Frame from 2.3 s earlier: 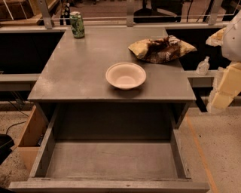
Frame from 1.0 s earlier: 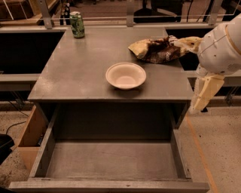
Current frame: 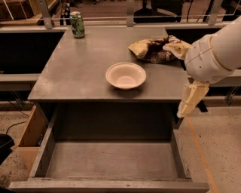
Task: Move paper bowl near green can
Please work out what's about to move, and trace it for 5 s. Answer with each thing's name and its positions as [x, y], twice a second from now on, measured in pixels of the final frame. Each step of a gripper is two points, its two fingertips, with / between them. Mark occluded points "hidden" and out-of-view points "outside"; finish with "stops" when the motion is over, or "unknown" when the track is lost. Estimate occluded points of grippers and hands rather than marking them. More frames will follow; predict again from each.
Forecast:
white paper bowl: [126, 76] [126, 76] [126, 76] [126, 76] [126, 76] [126, 76] [126, 76] [125, 72] [124, 68] [124, 65] [126, 63]
robot gripper: [163, 48]/[179, 116] [157, 51]/[166, 114] [148, 48]/[154, 107] [145, 44]/[150, 103] [142, 42]/[145, 100] [140, 40]/[142, 97] [138, 40]/[139, 96] [134, 49]/[135, 87] [131, 58]/[130, 78] [128, 65]/[127, 73] [130, 63]/[130, 70]

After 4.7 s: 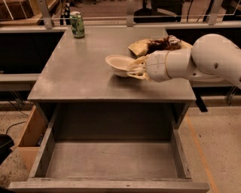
white paper bowl: [124, 66] [127, 62] [120, 45] [113, 32] [110, 25] [116, 27] [122, 29] [118, 24] [115, 21] [112, 20] [109, 22]
robot gripper: [128, 66]/[127, 74] [131, 61]/[131, 69] [125, 47]/[126, 54] [117, 32]/[119, 39] [114, 24]/[116, 32] [119, 26]/[121, 33] [124, 29]/[125, 34] [120, 24]/[122, 30] [116, 21]/[117, 27] [113, 20]/[113, 26] [109, 22]/[109, 27]

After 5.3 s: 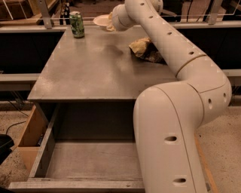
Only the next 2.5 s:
white paper bowl: [107, 23] [100, 24] [97, 25] [96, 27] [96, 31] [96, 35]
robot gripper: [107, 23]/[107, 28] [100, 24]/[100, 29] [97, 25]/[97, 31] [97, 26]/[97, 32] [95, 20]/[98, 40] [94, 14]/[99, 47]

